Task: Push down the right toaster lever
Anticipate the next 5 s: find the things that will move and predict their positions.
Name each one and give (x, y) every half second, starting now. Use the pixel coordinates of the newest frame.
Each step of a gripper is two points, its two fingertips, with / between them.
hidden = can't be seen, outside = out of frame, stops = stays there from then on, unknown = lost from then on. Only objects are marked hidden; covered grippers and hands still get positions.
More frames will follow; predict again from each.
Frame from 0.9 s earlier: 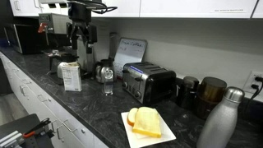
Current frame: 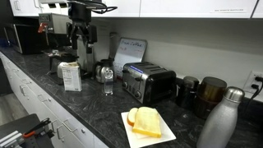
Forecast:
gripper: (90, 53)/(76, 49) (92, 57)/(80, 53) (107, 67)/(97, 64) (108, 67)/(98, 64) (108, 67)/(98, 64) (111, 68)/(101, 65) (121, 75)/(111, 72) (122, 75)/(112, 72) (122, 75)/(112, 72) (132, 75)/(123, 71) (139, 79)/(133, 75)

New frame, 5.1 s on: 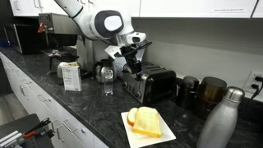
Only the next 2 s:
black toaster lever: (138, 79) (138, 79) (138, 79) (138, 81) (137, 87)
gripper: (139, 78)/(134, 74) (138, 74)/(137, 73) (138, 75)/(138, 75) (139, 79)/(139, 79) (139, 85)/(138, 85)

